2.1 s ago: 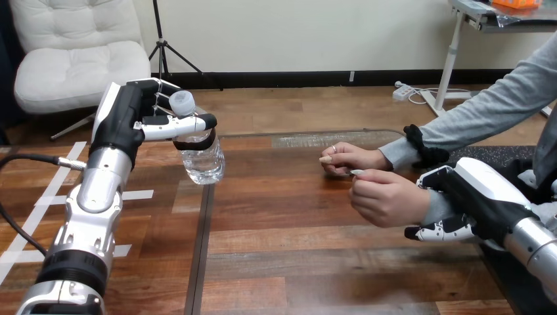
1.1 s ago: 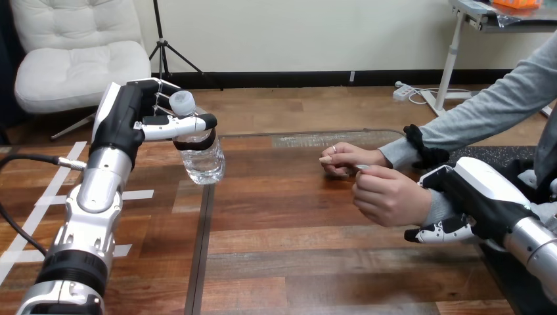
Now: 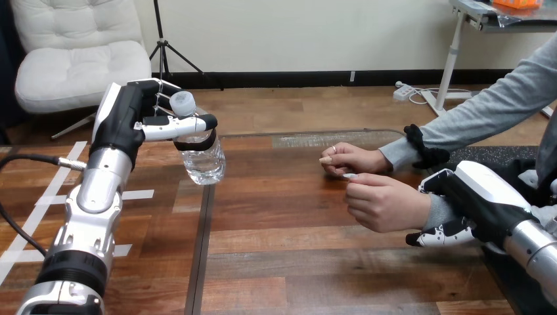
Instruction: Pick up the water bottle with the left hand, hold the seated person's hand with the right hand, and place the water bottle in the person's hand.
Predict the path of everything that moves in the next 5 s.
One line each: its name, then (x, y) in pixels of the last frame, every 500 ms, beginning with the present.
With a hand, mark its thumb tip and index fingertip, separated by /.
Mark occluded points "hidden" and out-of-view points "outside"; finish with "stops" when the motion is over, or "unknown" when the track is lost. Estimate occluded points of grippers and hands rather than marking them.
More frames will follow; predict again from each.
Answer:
clear water bottle with black band: (198, 143) (198, 144) (201, 143) (206, 138) (213, 133) (222, 135) (232, 137) (242, 142) (255, 146) (267, 151) (280, 155)
left robot hand: (215, 121)/(192, 95) (216, 123)/(193, 96) (218, 123)/(195, 95) (223, 119)/(201, 90) (229, 116)/(207, 86) (239, 117)/(217, 87) (249, 118)/(228, 89) (261, 123)/(238, 92) (273, 128)/(251, 97) (286, 132)/(264, 101) (299, 136)/(278, 106)
right robot hand: (406, 239)/(419, 192) (406, 240)/(419, 193) (405, 241)/(418, 193) (403, 240)/(415, 191) (400, 239)/(412, 188) (392, 236)/(403, 185) (386, 233)/(396, 183) (381, 232)/(391, 182) (378, 234)/(388, 183) (376, 236)/(385, 185) (373, 237)/(382, 186)
human hand (nearer) on the left: (345, 176)/(348, 189) (342, 180)/(346, 192) (340, 180)/(340, 194) (338, 175)/(327, 195) (335, 169)/(315, 195) (331, 160)/(305, 192) (327, 152)/(296, 188) (321, 148)/(288, 186) (318, 149)/(284, 188) (315, 151)/(281, 191) (315, 153)/(279, 193)

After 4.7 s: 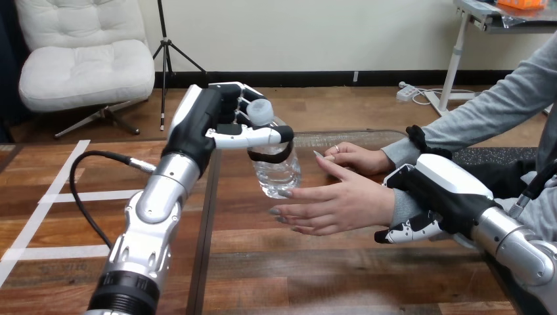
clear water bottle with black band: (272, 152) (284, 157) (296, 161) (305, 163) (307, 163) (309, 164) (311, 164) stops
left robot hand: (292, 133)/(270, 103) (305, 138)/(283, 108) (317, 143)/(296, 112) (327, 147)/(306, 114) (330, 148)/(308, 115) (332, 148)/(310, 115) (334, 149)/(312, 116) (334, 148)/(312, 115) (334, 147)/(312, 115) (333, 142)/(311, 109) (332, 135)/(308, 97)
human hand (nearer) on the left: (314, 152)/(280, 192) (315, 154)/(278, 193) (318, 157)/(276, 192) (326, 164)/(274, 189) (328, 165)/(279, 188) (330, 167)/(284, 188) (332, 168)/(288, 187) (332, 168)/(288, 187) (333, 167)/(289, 185) stops

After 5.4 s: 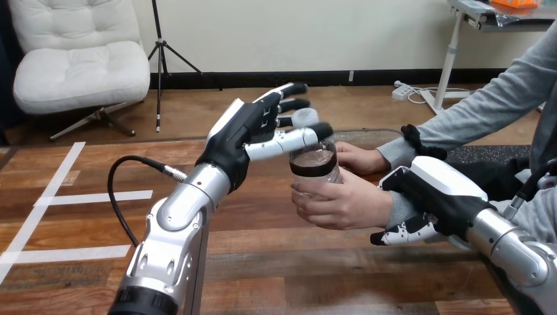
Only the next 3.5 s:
clear water bottle with black band: (314, 161) (314, 161) (313, 162) (313, 165) (314, 174) (314, 176) (313, 177) (312, 181)
left robot hand: (331, 129)/(306, 88) (317, 105)/(296, 79) (301, 85)/(290, 72) (294, 79)/(291, 71) (292, 77)/(291, 69) stops
right robot hand: (372, 238)/(379, 188) (372, 238)/(379, 188) (372, 238)/(379, 188) (372, 241)/(379, 189) (370, 249)/(375, 191) (363, 246)/(365, 186) (357, 240)/(358, 182) (354, 237)/(356, 181)
human hand (nearer) on the left: (334, 168)/(292, 183) (334, 168)/(292, 185) (334, 169)/(292, 186) (333, 170)/(292, 189) (335, 175)/(294, 197) (335, 176)/(293, 197) (334, 178)/(292, 199) (332, 181)/(292, 203)

